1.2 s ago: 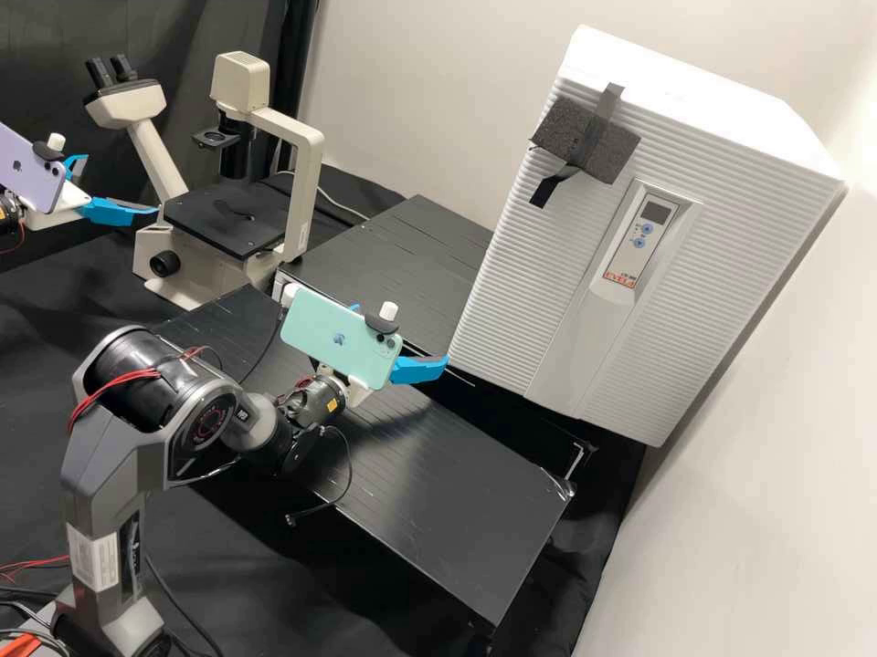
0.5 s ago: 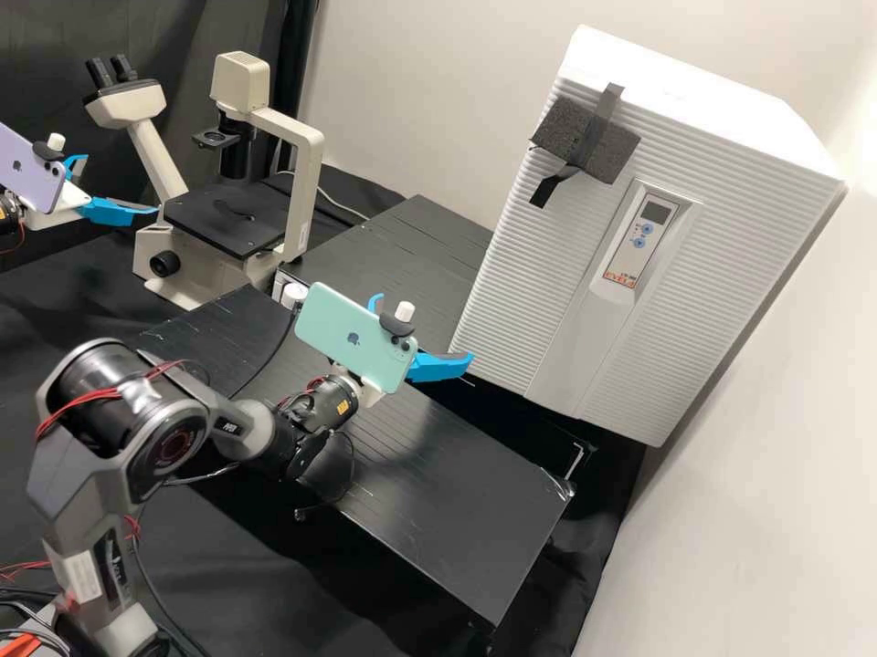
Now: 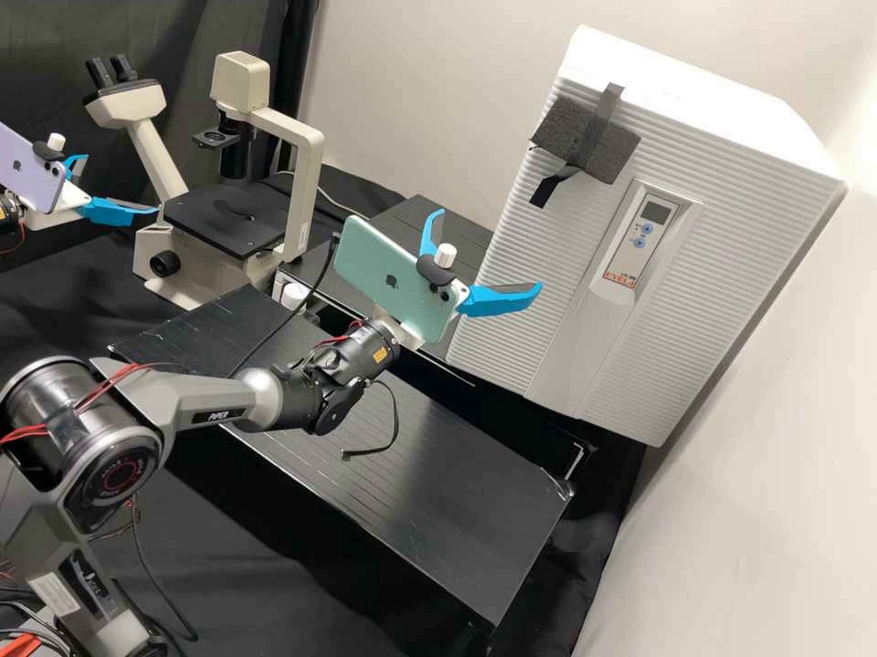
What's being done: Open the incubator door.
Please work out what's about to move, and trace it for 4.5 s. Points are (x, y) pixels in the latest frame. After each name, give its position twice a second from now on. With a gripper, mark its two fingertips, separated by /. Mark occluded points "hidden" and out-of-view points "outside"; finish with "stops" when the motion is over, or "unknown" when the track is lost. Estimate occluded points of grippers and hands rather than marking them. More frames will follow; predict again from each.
white ribbed incubator door: (626, 274) (626, 274) (626, 274) (626, 274) (626, 274) (626, 274) (626, 274) (628, 276) (643, 306) (669, 341)
robot's right gripper: (532, 293)/(435, 219) (557, 275)/(462, 200) (551, 267)/(496, 221) (554, 273)/(501, 226) (553, 274)/(500, 227) (553, 273)/(499, 227) (552, 281)/(498, 237) (555, 296)/(495, 251) (569, 407)/(484, 289) (532, 393)/(437, 267)

